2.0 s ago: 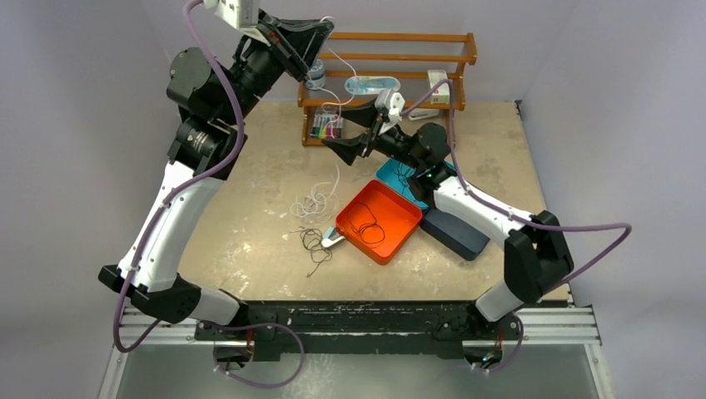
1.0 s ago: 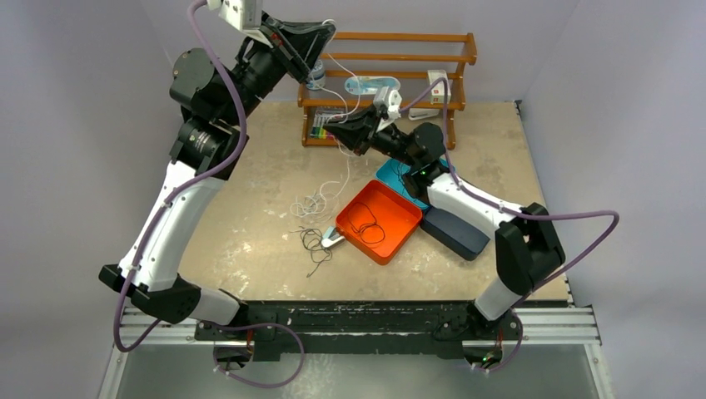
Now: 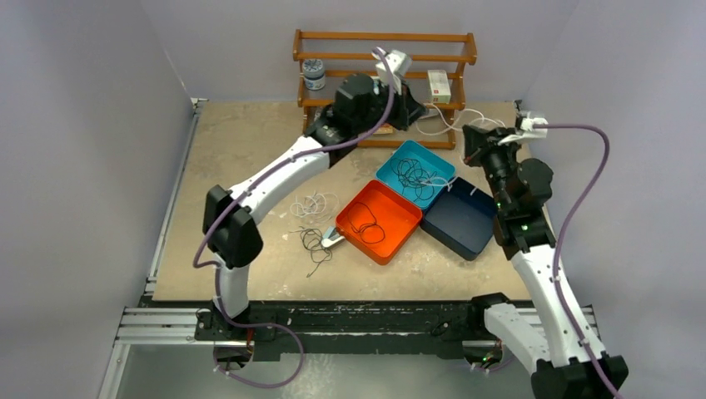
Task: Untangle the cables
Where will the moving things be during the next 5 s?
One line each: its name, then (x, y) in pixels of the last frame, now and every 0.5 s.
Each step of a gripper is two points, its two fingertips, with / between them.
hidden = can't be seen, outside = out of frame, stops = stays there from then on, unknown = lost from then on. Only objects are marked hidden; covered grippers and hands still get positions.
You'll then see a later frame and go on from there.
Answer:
long white cable: (458, 143) (465, 192) (459, 205) (458, 207) (457, 210) (456, 214) (455, 215) (453, 211) (453, 209) (456, 211) (459, 214)
robot's left gripper: (427, 108)/(428, 109) (451, 168)/(452, 168) (451, 187)/(453, 188) (443, 185)/(452, 191) (432, 172)/(444, 178) (420, 166)/(432, 171) (419, 166)/(430, 171) (411, 164)/(422, 168) (397, 163)/(408, 167) (387, 162)/(398, 166) (359, 173)/(371, 176)
robot's right gripper: (467, 124)/(467, 124) (481, 166)/(481, 166) (479, 174)/(479, 174) (476, 185)/(476, 185) (472, 188)/(472, 188) (467, 192)/(467, 192) (464, 205)/(464, 205) (457, 191)/(457, 191) (454, 186)/(458, 188) (469, 172)/(481, 178) (466, 179)/(476, 184)

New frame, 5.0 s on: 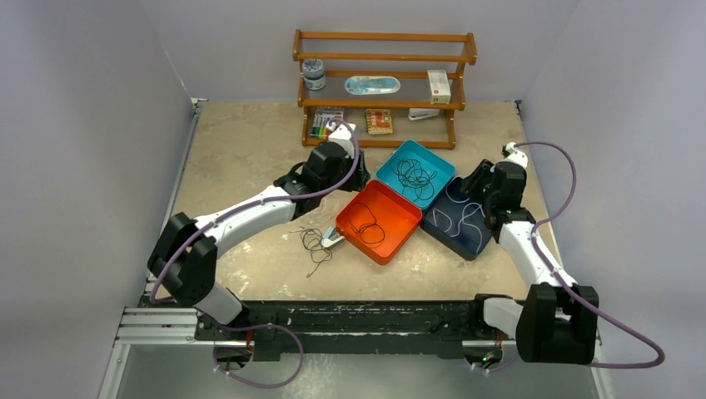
robot's left gripper: (356, 173)/(369, 176) (345, 172)/(358, 174) (345, 172)/(358, 174) (344, 173)/(357, 175) (343, 174)/(356, 175) (342, 175)/(355, 176) stops
robot's right gripper: (465, 180)/(475, 185) (463, 182)/(473, 187) (465, 185)/(472, 188) (465, 190)/(465, 190) (464, 206)/(464, 206) (469, 193)/(475, 196) (461, 183)/(468, 186) (461, 181)/(468, 184) (460, 173)/(467, 175) (455, 190)/(460, 192) (459, 179)/(467, 183)

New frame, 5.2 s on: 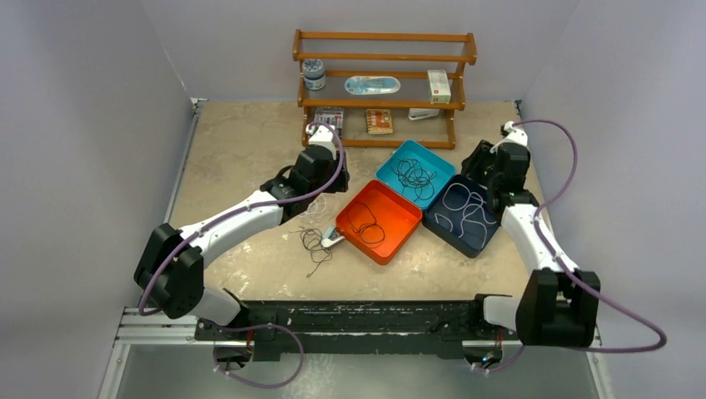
medium white cable: (313, 205) (313, 205) (313, 205) (313, 205) (313, 205) (312, 201) (306, 188) (291, 165) (284, 141) (286, 132) (286, 130)
robot's left gripper: (332, 174)/(348, 176) (301, 180)/(319, 178) (305, 192)/(319, 190) (305, 195)/(318, 193) (308, 200)/(317, 198) (305, 188)/(306, 188) (295, 156)/(296, 156) (285, 117)/(286, 117) (272, 76)/(274, 76) (276, 64)/(277, 64) (275, 61)/(277, 61)
robot's right gripper: (465, 162)/(477, 166) (451, 157)/(465, 160) (437, 161)/(451, 163) (437, 163)/(451, 165) (437, 164)/(450, 167) (437, 163)/(451, 165) (412, 158)/(428, 156) (344, 170)/(359, 159) (294, 162)/(304, 144) (282, 178)/(289, 161) (291, 179)/(299, 160)

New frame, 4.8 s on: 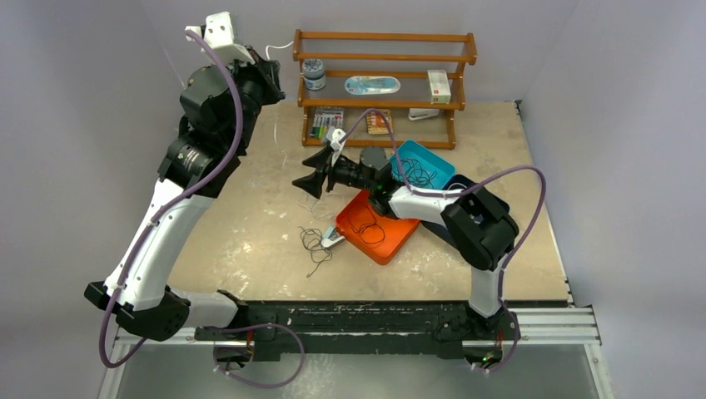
medium white cable: (286, 130) (286, 130) (286, 130) (285, 130) (284, 129) (293, 128) (329, 133) (408, 151) (464, 175) (482, 190) (473, 199)
robot's left gripper: (275, 61)/(276, 61) (277, 60)/(279, 60) (276, 60)/(278, 60) (269, 61)/(271, 60) (254, 71)/(256, 71) (254, 88)/(256, 87) (310, 104)/(312, 104) (375, 147)/(376, 147) (434, 168)/(436, 168) (468, 207)/(469, 208) (450, 200)/(459, 205)
robot's right gripper: (293, 182)/(301, 164) (284, 182)/(291, 166) (287, 194)/(290, 188) (295, 189)/(295, 189) (281, 160)/(281, 160) (282, 153)/(282, 153) (359, 131)/(359, 131) (448, 141)/(448, 141) (496, 162)/(496, 162) (506, 173)/(506, 173) (493, 181)/(493, 181)

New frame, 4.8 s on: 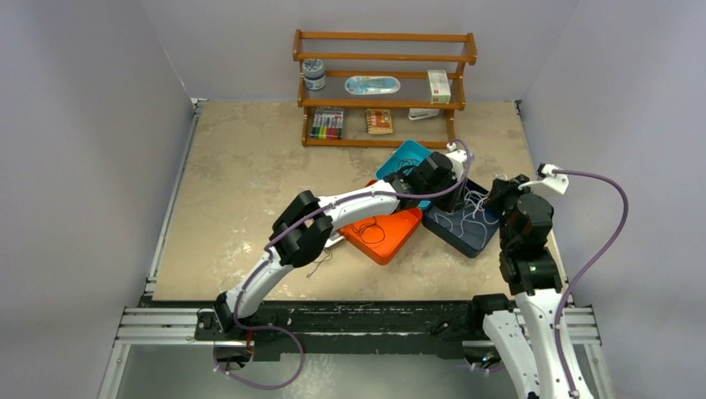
medium white cable: (478, 198) (463, 202) (460, 203) (457, 205) (456, 207) (456, 208) (456, 208) (456, 208) (460, 208) (465, 207) (467, 207)
robot's left gripper: (460, 205)/(465, 208) (426, 181)/(438, 186) (351, 166)/(366, 169) (339, 165)/(358, 168) (336, 165)/(355, 167) (297, 173)/(316, 171) (286, 193)/(304, 192) (277, 188)/(293, 185) (235, 179)/(252, 171) (236, 187)/(253, 179) (238, 187)/(254, 179)
robot's right gripper: (496, 179)/(496, 179) (480, 184)/(480, 184) (456, 206)/(456, 206) (449, 198)/(458, 203) (468, 179)/(480, 186) (441, 167)/(453, 169) (428, 170)/(439, 169) (392, 169)/(403, 164) (313, 173)/(321, 166) (320, 194)/(326, 188) (321, 192)/(322, 191)

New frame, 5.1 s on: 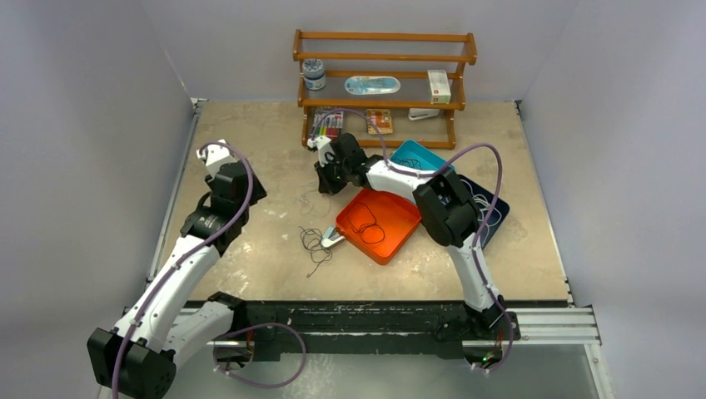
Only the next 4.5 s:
short white cable: (313, 203) (305, 156) (311, 154) (316, 171) (319, 176) (318, 175) (321, 171) (324, 174) (331, 166) (335, 162)
robot's left gripper: (239, 189)/(256, 181) (257, 176)/(274, 170) (263, 162)/(281, 157) (287, 161)/(304, 163) (297, 158)/(313, 161) (304, 151)/(305, 151) (305, 153)/(313, 154) (313, 158)/(324, 159) (312, 166)/(323, 167) (306, 163)/(319, 163)
robot's right gripper: (320, 190)/(320, 190) (316, 144)/(316, 144) (319, 139)/(319, 139) (321, 158)/(321, 158) (318, 164)/(318, 164) (319, 168)/(319, 168) (327, 157)/(327, 157) (325, 159)/(325, 159) (336, 147)/(336, 147) (342, 147)/(342, 147)

